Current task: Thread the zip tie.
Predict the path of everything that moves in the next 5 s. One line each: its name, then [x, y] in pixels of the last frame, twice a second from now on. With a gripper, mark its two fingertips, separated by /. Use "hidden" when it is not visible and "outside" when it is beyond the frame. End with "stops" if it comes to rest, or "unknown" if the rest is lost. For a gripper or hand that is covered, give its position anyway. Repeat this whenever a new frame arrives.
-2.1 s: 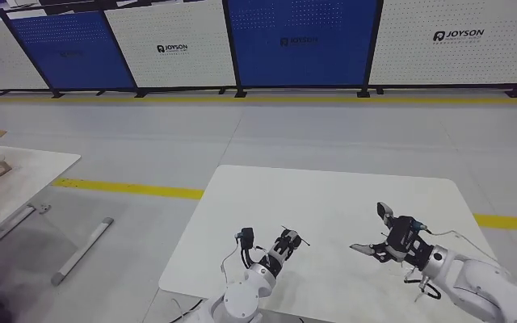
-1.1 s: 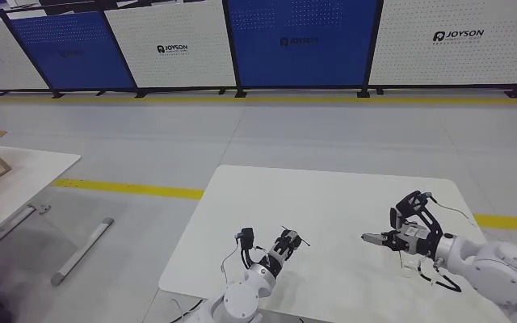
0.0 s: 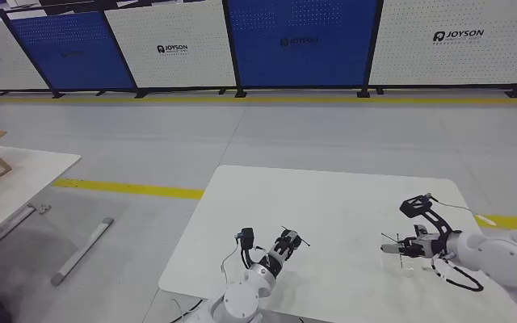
black zip tie: [400, 251] [400, 251] [400, 251] [400, 251] [400, 251] [400, 251] [400, 251] [400, 251] [400, 251] [399, 250] [400, 233]
robot's right gripper: [382, 249]/[417, 235] [384, 258]/[425, 250] [392, 248]/[442, 251] [389, 249]/[435, 244] [389, 246]/[435, 244] [393, 251]/[421, 250] [390, 252]/[412, 253] [388, 251]/[408, 253] [392, 252]/[404, 253] [398, 252]/[398, 252] [399, 235]/[400, 236]

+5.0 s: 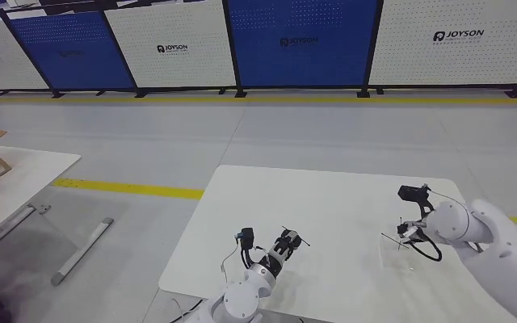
black zip tie: [296, 235] [296, 235] [296, 235] [295, 232] [295, 229] [293, 225] [292, 222] stops
black zip tie: [400, 233] [397, 228] [394, 223] [393, 220] [393, 220] [393, 220] [393, 220] [381, 221] [372, 223] [362, 224] [353, 224]
robot's left gripper: [296, 230]/[296, 229] [296, 230]/[296, 229] [296, 230]/[296, 229] [295, 229]/[295, 229] [295, 224]/[295, 224] [295, 218]/[295, 218] stops
robot's right gripper: [399, 235]/[400, 236] [399, 236]/[400, 236] [392, 222]/[392, 222] [392, 220]/[392, 221] [392, 220]/[392, 221] [392, 220]/[392, 221] [392, 220]/[392, 221] [387, 219]/[387, 219] [369, 225]/[369, 225] [364, 223]/[364, 223] [352, 223]/[352, 223]

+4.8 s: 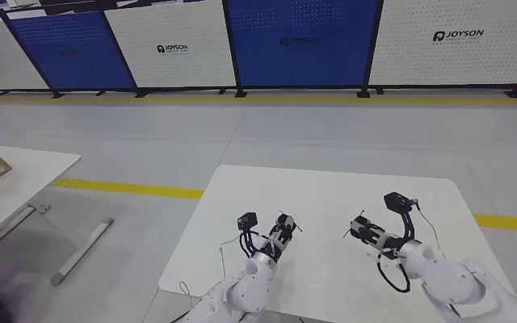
black zip tie: [354, 224] [353, 225] [352, 227] [352, 228] [353, 229] [353, 229] [353, 229] [353, 234] [347, 240] [343, 240] [335, 238]
robot's right gripper: [350, 224]/[351, 224] [352, 223]/[352, 223] [353, 223]/[353, 223] [348, 226]/[348, 227] [348, 228]/[348, 228] [350, 226]/[350, 226] [350, 226]/[350, 226] [349, 233]/[349, 233] [346, 238]/[346, 238] [341, 236]/[341, 237] [331, 236]/[331, 236]

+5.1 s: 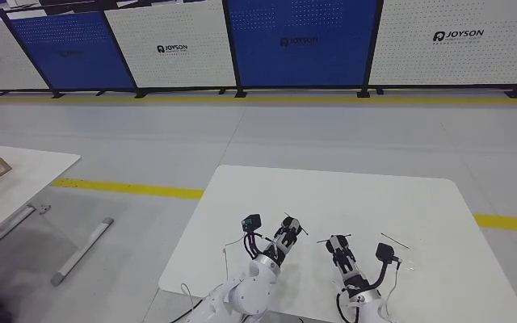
black zip tie: [334, 238] [334, 237] [330, 236] [326, 236] [326, 235] [327, 233] [327, 232] [327, 231] stops
robot's right gripper: [331, 236]/[331, 236] [332, 234]/[332, 234] [329, 232]/[329, 232] [323, 234]/[323, 234] [325, 233]/[325, 233] [325, 232]/[325, 232] [323, 230]/[323, 230] stops

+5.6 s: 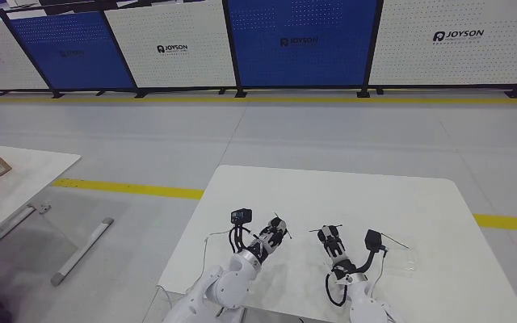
black zip tie: [326, 228] [326, 228] [321, 231] [317, 234] [316, 235] [315, 233] [313, 231] [312, 229] [314, 229] [315, 230] [320, 234]
robot's right gripper: [323, 226]/[323, 226] [323, 226]/[323, 226] [322, 227]/[322, 227] [317, 230]/[317, 230] [314, 233]/[314, 233] [315, 231]/[315, 231] [317, 229]/[317, 229] [310, 226]/[310, 226] [312, 227]/[312, 227] [313, 227]/[313, 228] [318, 231]/[318, 231]

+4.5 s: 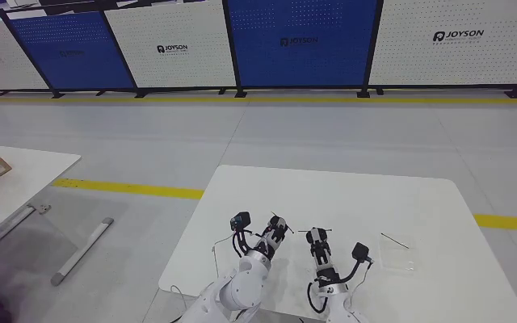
black zip tie: [283, 222] [283, 222] [283, 222] [283, 222] [283, 222] [283, 222] [283, 222] [283, 222] [283, 222] [284, 209] [284, 208]
black zip tie: [315, 230] [320, 234] [330, 235] [315, 234] [311, 234] [313, 230] [312, 228] [310, 227] [309, 227] [309, 227] [316, 222]
robot's left gripper: [284, 217]/[284, 217] [284, 217]/[284, 217] [284, 217]/[284, 217] [284, 217]/[284, 217] [284, 217]/[284, 217] [284, 217]/[284, 217] [284, 217]/[284, 217] [284, 217]/[284, 217] [284, 217]/[284, 217] [285, 204]/[286, 204] [286, 202]/[286, 202]
robot's right gripper: [313, 227]/[313, 228] [318, 231]/[318, 231] [331, 234]/[331, 234] [312, 231]/[312, 231] [309, 232]/[309, 232] [312, 227]/[312, 227] [311, 226]/[311, 226] [306, 225]/[307, 225] [306, 225]/[307, 225] [306, 225]/[307, 225] [316, 220]/[316, 220]

